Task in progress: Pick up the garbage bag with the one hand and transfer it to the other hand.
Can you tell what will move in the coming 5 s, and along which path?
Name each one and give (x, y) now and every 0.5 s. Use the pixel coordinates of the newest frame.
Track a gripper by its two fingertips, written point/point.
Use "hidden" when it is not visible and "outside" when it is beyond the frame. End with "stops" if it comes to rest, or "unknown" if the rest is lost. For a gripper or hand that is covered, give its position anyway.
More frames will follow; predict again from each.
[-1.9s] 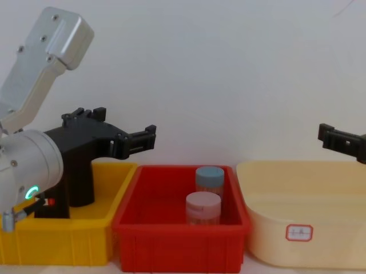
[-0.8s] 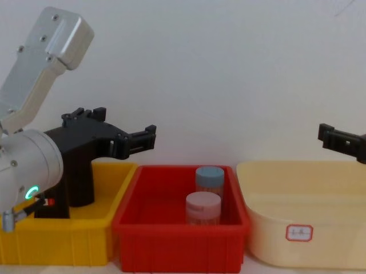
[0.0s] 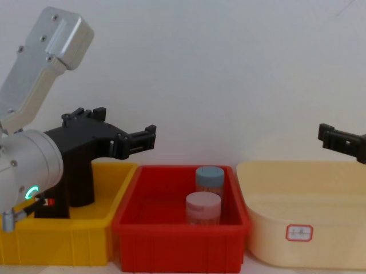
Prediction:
black garbage bag roll with label: (47, 180) (47, 180) (47, 180) (47, 180) (48, 180) (52, 181) (55, 182) (64, 185) (95, 198) (105, 201) (105, 201)
left gripper: (100, 115)/(151, 136) (98, 89)/(148, 108) (44, 53)/(86, 69) (0, 60)/(17, 73) (2, 78)/(4, 92) (9, 97)/(25, 109) (17, 117)/(45, 126) (24, 135)/(63, 142) (32, 148)/(68, 156) (34, 153)/(70, 161) (36, 146)/(72, 153)
right gripper: (323, 135)/(365, 123) (296, 124)/(349, 117) (237, 97)/(273, 94) (197, 105)/(229, 99) (179, 127)/(208, 119) (174, 137)/(204, 129) (170, 147)/(199, 139) (166, 157)/(196, 149) (170, 165)/(199, 156) (171, 169)/(200, 161) (173, 176)/(201, 168)

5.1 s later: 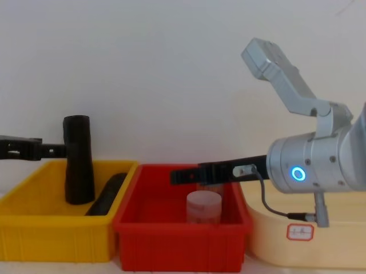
left gripper: (37, 144)/(72, 151) (35, 133)/(69, 139) (37, 130)/(73, 137) (42, 132)/(79, 138) (54, 139)/(91, 143) (59, 139)/(96, 142) (59, 136)/(96, 139) (59, 137)/(95, 140) (58, 138)/(94, 141) (59, 138)/(92, 141) (63, 139)/(87, 140)
right gripper: (173, 178)/(201, 169) (179, 180)/(207, 172) (188, 177)/(216, 169) (197, 175)/(225, 166) (198, 180)/(228, 172) (194, 191)/(224, 181) (184, 191)/(214, 181) (182, 196)/(212, 186) (180, 202)/(210, 191) (180, 206)/(206, 196) (182, 208)/(201, 199)

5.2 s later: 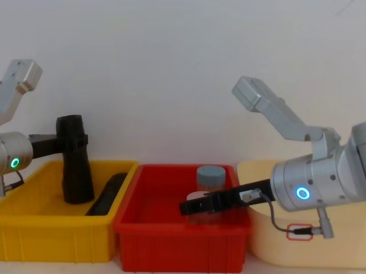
black garbage bag roll: (75, 160) (75, 149) (80, 102) (105, 53) (152, 44) (203, 61) (255, 83) (307, 104) (310, 105) (312, 105) (315, 106)
toothpick jar with pink lid: (204, 220) (203, 211) (207, 165) (243, 111) (307, 100) hidden hidden hidden hidden hidden hidden
left gripper: (65, 139)/(85, 140) (65, 128)/(85, 129) (68, 82)/(89, 83) (91, 31)/(112, 31) (141, 21)/(159, 21) (196, 38)/(212, 38) (252, 59)/(265, 59) (307, 79)/(319, 79) (310, 80)/(321, 80) (312, 80)/(324, 80) (315, 81)/(327, 81)
right gripper: (182, 209)/(198, 200) (182, 198)/(198, 190) (187, 148)/(202, 142) (222, 93)/(238, 89) (286, 82)/(302, 79) outside outside outside outside outside (321, 155)/(356, 132)

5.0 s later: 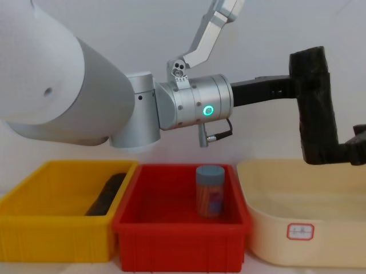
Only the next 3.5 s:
black garbage bag roll: (315, 106) (315, 106) (315, 106) (315, 106) (313, 107) (313, 107) (329, 108) (356, 169)
left gripper: (315, 81)/(327, 81) (315, 81)/(327, 81) (315, 81)/(327, 81) (315, 81)/(327, 81) (315, 81)/(327, 81) (307, 80)/(333, 80) (299, 79)/(338, 80) (297, 79)/(339, 80)
right gripper: (321, 155)/(356, 132) (310, 151)/(344, 131) (298, 146)/(333, 130) (292, 144)/(323, 130) (294, 142)/(312, 133) (295, 142)/(310, 134) (311, 141)/(326, 134) (339, 144)/(354, 137)

